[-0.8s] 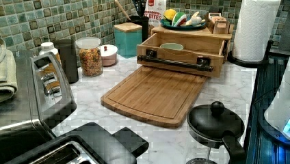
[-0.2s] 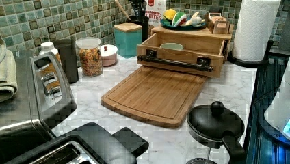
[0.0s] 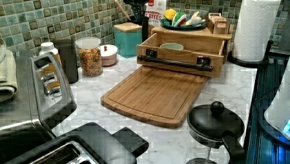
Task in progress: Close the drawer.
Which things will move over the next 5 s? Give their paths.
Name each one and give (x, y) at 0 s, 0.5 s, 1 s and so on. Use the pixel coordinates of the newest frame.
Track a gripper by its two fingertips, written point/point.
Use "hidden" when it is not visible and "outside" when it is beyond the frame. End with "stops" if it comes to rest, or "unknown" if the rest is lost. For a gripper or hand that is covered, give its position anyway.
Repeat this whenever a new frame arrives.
wooden drawer with black handle: (181, 54) (181, 54) (181, 54) (181, 54) (181, 54) (181, 54) (181, 54) (183, 52) (185, 48) (188, 45) (190, 43)
black robot gripper: (142, 29)/(143, 28) (144, 44)/(145, 43) (144, 53)/(145, 52) (143, 63)/(144, 61) (148, 68)/(150, 66) (155, 73)/(156, 71) (162, 77)/(163, 76) (169, 76)/(170, 74) (175, 69)/(176, 67) (179, 62)/(180, 60) (180, 57)/(181, 55)

